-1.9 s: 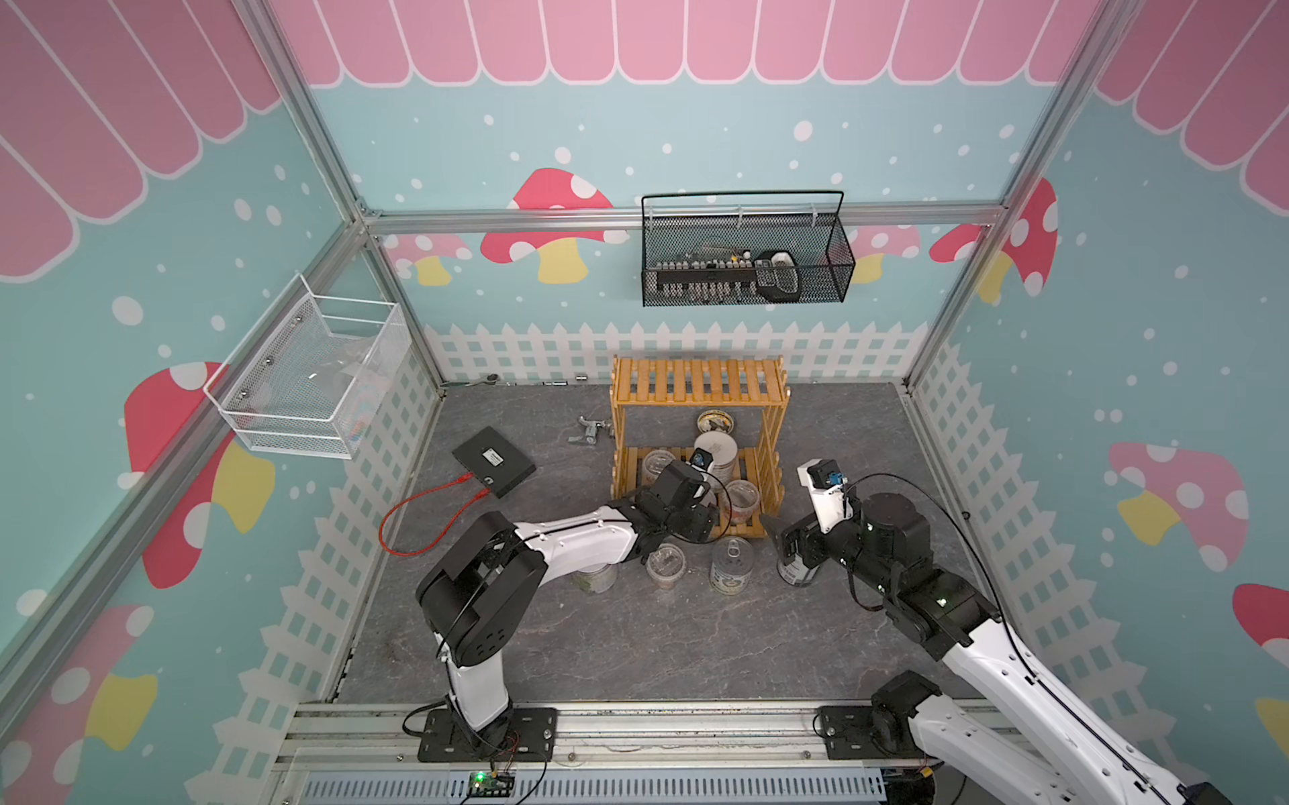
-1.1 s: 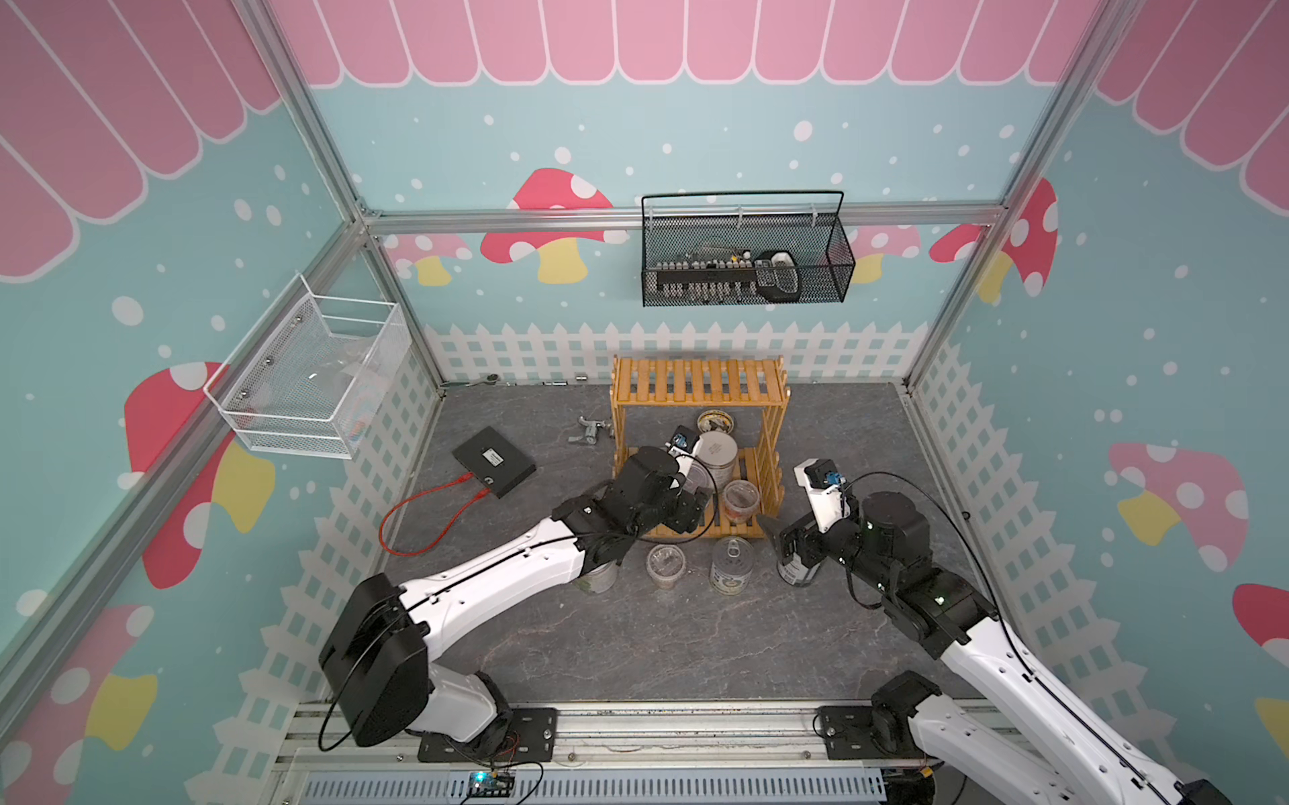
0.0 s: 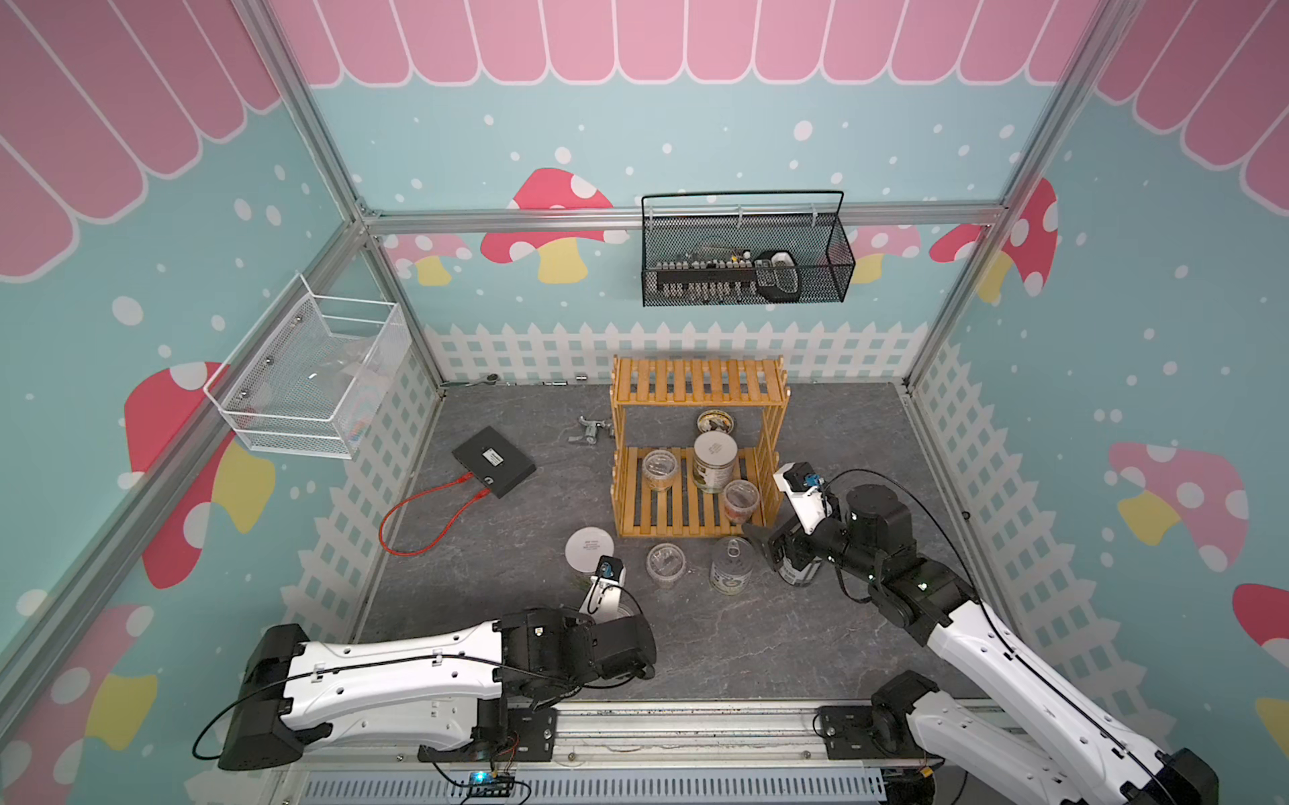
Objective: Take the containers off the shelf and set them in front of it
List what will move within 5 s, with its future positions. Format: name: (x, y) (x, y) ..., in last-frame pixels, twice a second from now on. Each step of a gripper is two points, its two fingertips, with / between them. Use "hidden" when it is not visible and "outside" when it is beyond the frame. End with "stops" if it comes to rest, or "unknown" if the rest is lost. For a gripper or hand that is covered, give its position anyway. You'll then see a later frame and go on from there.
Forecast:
robot's left gripper: (591, 621)/(635, 632) (566, 627)/(611, 630) (567, 625)/(610, 627) (562, 628)/(617, 628) (568, 589)/(629, 586) (555, 512)/(616, 514) (579, 481)/(635, 493) (590, 478)/(643, 495) (597, 483)/(649, 502) stops
robot's right gripper: (744, 526)/(783, 492) (741, 530)/(778, 492) (740, 530)/(777, 492) (737, 524)/(773, 486) (729, 521)/(763, 481) (724, 513)/(758, 476) (711, 512)/(743, 481) (700, 509)/(737, 482) (695, 476)/(742, 463) (696, 493)/(744, 488) (711, 502)/(761, 506)

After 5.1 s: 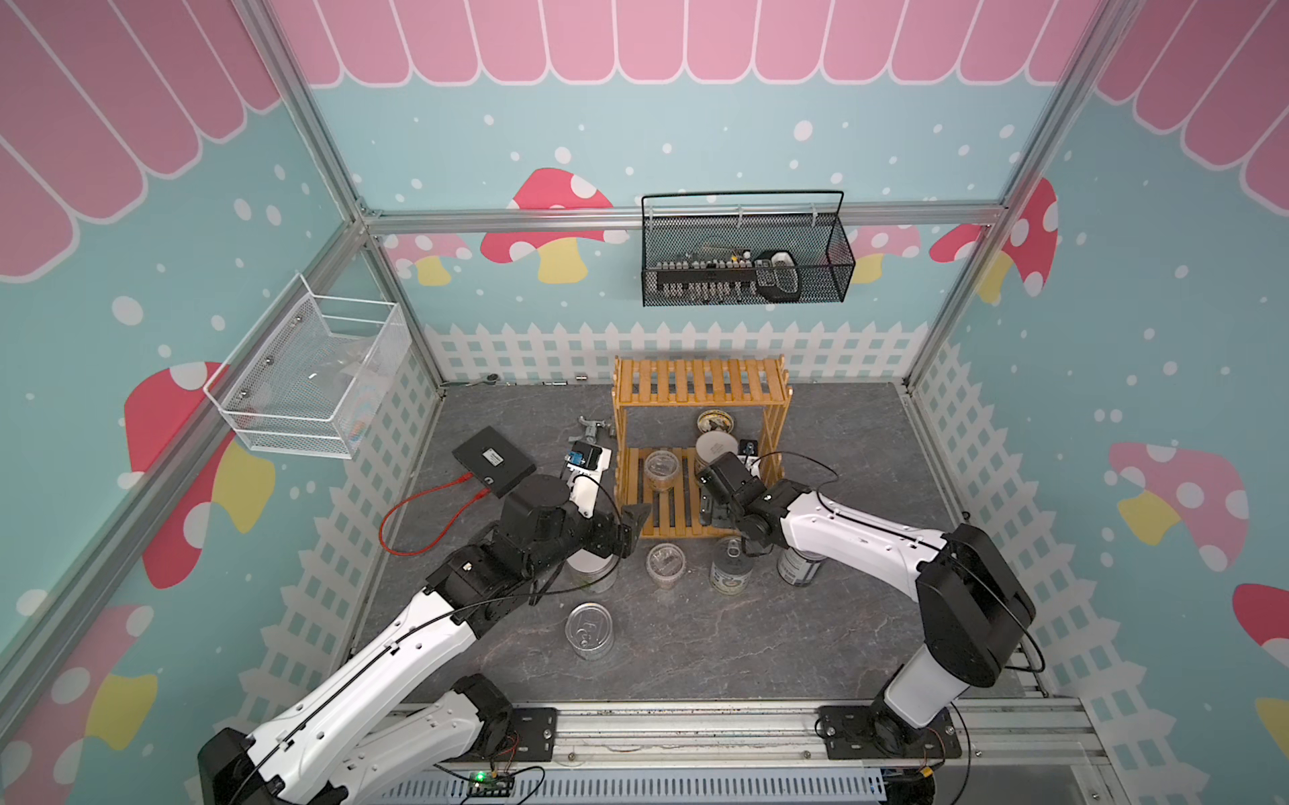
clear tub with reddish contents: hidden hidden hidden hidden hidden (655, 551) (659, 608) (663, 626) stops
robot's right gripper: (712, 501)/(763, 506) (714, 499)/(764, 508) (719, 490)/(765, 503) (727, 491)/(762, 502) (709, 479)/(746, 479) (647, 562)/(674, 530) (655, 632)/(673, 593) (661, 649)/(676, 611) stops

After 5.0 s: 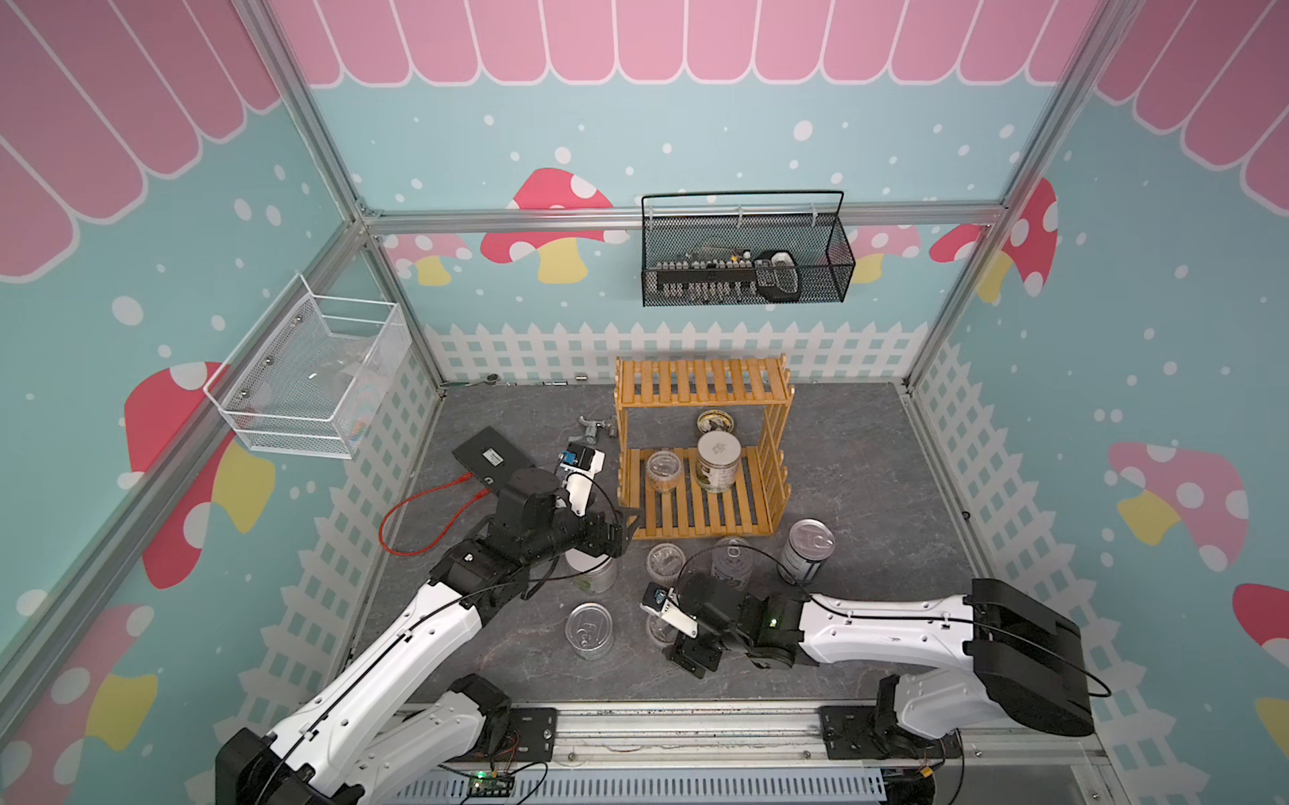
robot's left gripper: (596, 498)/(642, 514) (596, 498)/(642, 514) (596, 497)/(642, 515) (598, 499)/(644, 516) (616, 505)/(661, 527) (660, 506)/(706, 531) (662, 483)/(708, 501) (651, 470)/(696, 485) (649, 464)/(691, 476) stops
robot's right gripper: (666, 652)/(684, 606) (653, 645)/(675, 591) (647, 637)/(665, 595) (647, 645)/(664, 602) (647, 637)/(670, 584) (708, 570)/(745, 527) (756, 529)/(803, 504) stops

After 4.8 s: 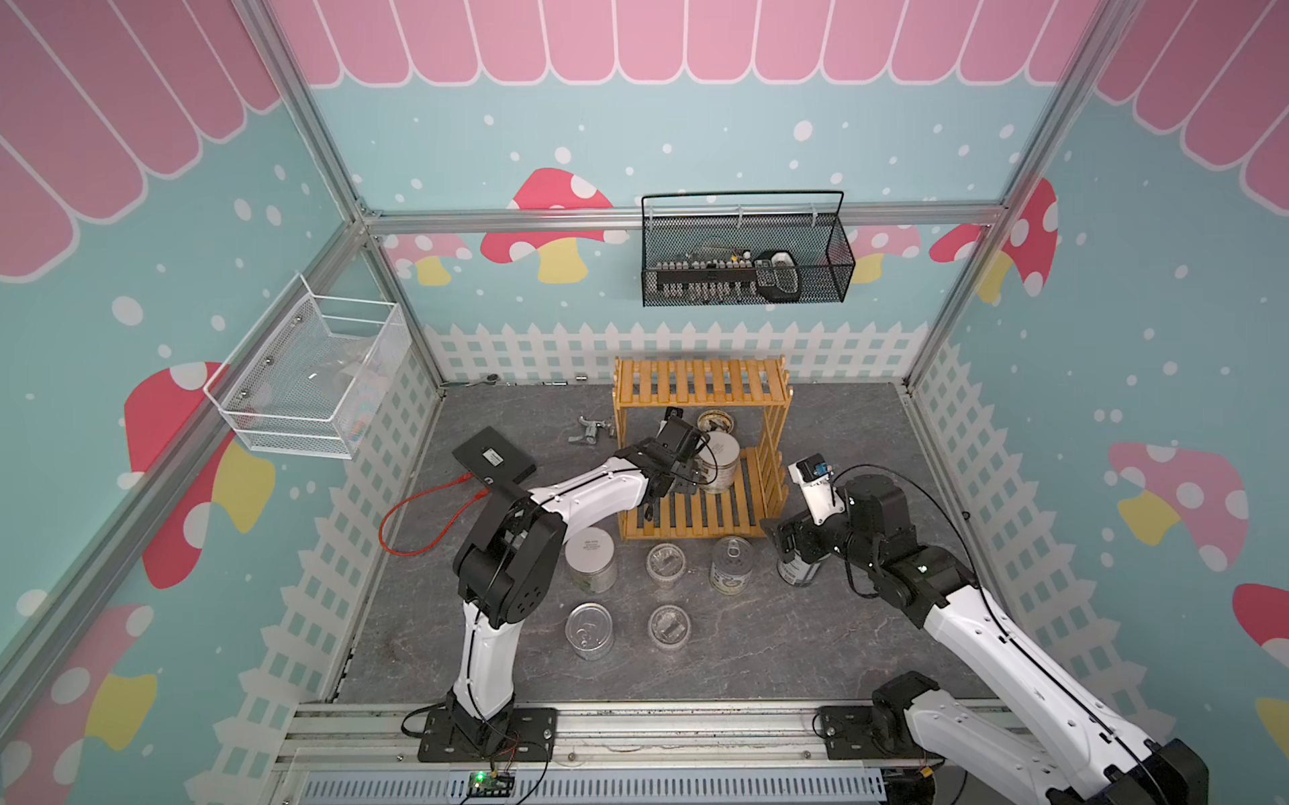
robot's left gripper: (644, 460)/(688, 470) (648, 465)/(683, 473) (653, 461)/(686, 469) (652, 474)/(686, 485) (650, 487)/(683, 501) (652, 482)/(685, 497) (646, 466)/(677, 481) (650, 473)/(681, 488) (652, 480)/(684, 497) (687, 514)/(718, 540) (734, 607)/(759, 647)
robot's right gripper: (762, 522)/(807, 498) (763, 521)/(807, 498) (757, 523)/(799, 498) (756, 523)/(798, 499) (756, 522)/(797, 499) (754, 518)/(797, 496) (750, 509)/(793, 489) (750, 506)/(793, 487) (750, 507)/(793, 487) (756, 498)/(800, 475) (777, 484)/(825, 468)

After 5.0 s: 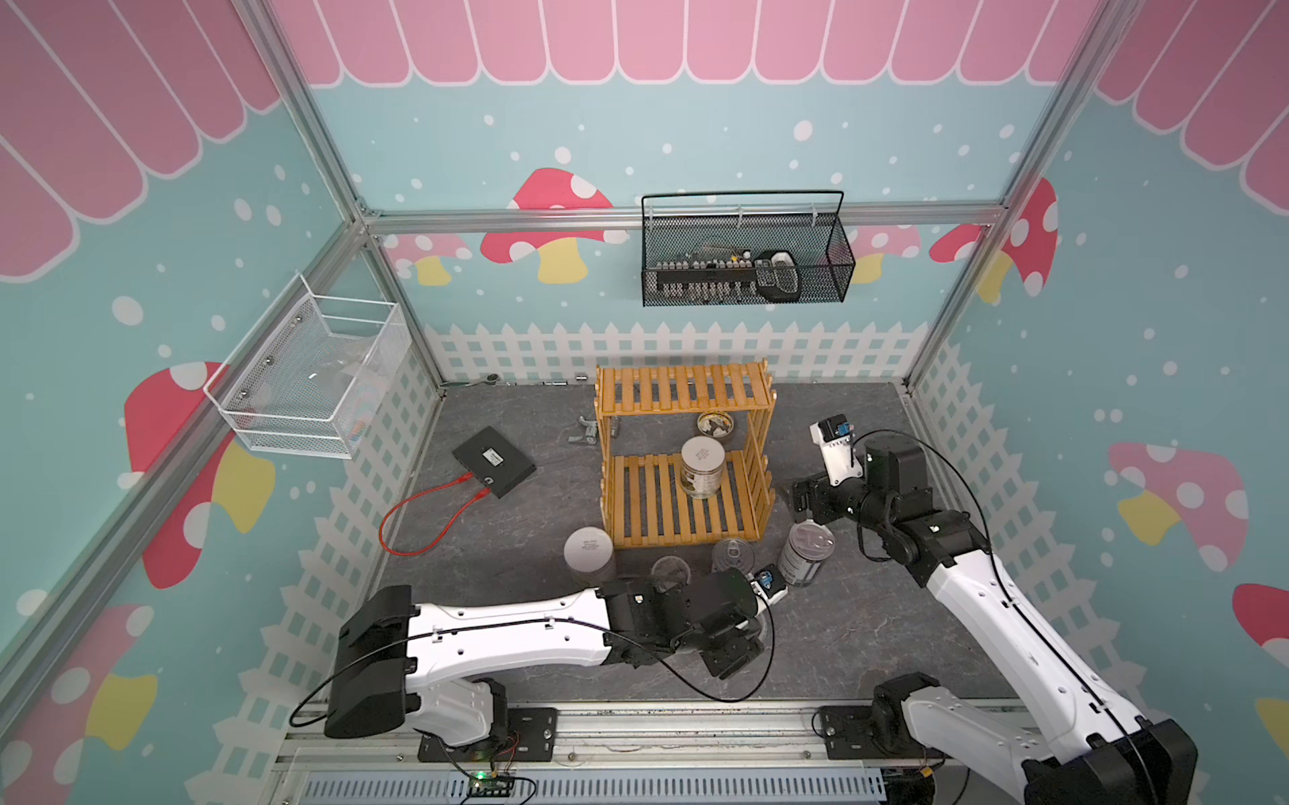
robot's left gripper: (735, 607)/(759, 647) (731, 610)/(754, 646) (732, 604)/(757, 644) (735, 595)/(767, 650) (673, 542)/(712, 584) (628, 516)/(671, 541) (627, 516)/(671, 539) (629, 521)/(672, 544) (630, 522)/(673, 546) (630, 524)/(673, 547) (619, 517)/(664, 536)
robot's right gripper: (777, 484)/(825, 468) (779, 483)/(827, 466) (779, 487)/(827, 470) (765, 498)/(805, 476) (715, 513)/(752, 491) (677, 497)/(725, 485) (681, 483)/(729, 481) (684, 457)/(731, 458) (681, 451)/(721, 450) (678, 478)/(717, 467) (676, 507)/(712, 485)

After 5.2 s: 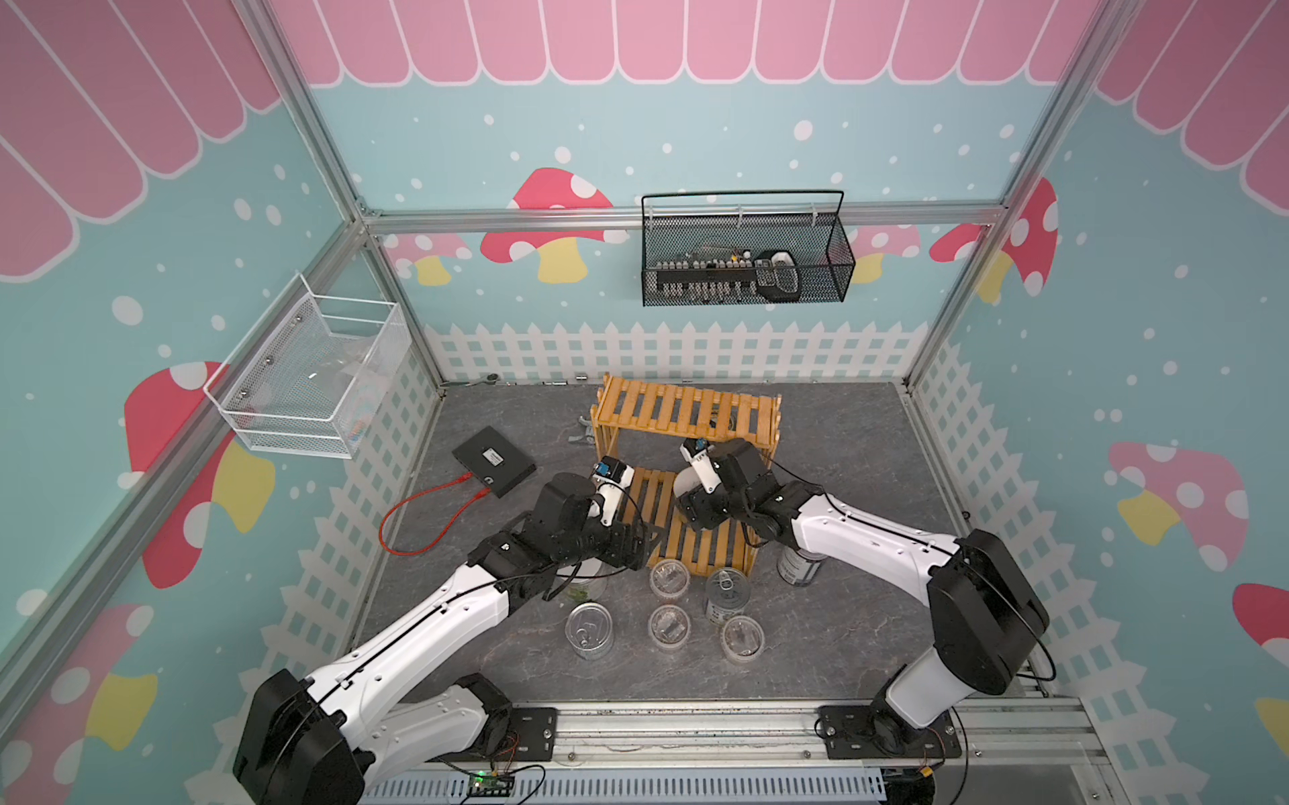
tall white-lidded jar: (695, 495) (707, 468) (702, 473) (692, 485) (691, 502) (718, 554) (764, 596) (810, 625) (816, 640) stops
wooden slatted shelf: (683, 475) (695, 452) stops
robot's left gripper: (617, 515)/(662, 534) (613, 513)/(658, 529) (615, 516)/(660, 532) (616, 516)/(660, 532) (615, 508)/(660, 524) (609, 484)/(655, 500) stops
robot's right gripper: (679, 501)/(714, 478) (693, 469)/(727, 448) (681, 483)/(710, 459) (678, 498)/(706, 471) (677, 510)/(705, 477) (700, 570)/(732, 535) (755, 596)/(799, 575) (788, 615)/(838, 607) (798, 617)/(848, 623) (793, 608)/(852, 618) (746, 592)/(792, 582)

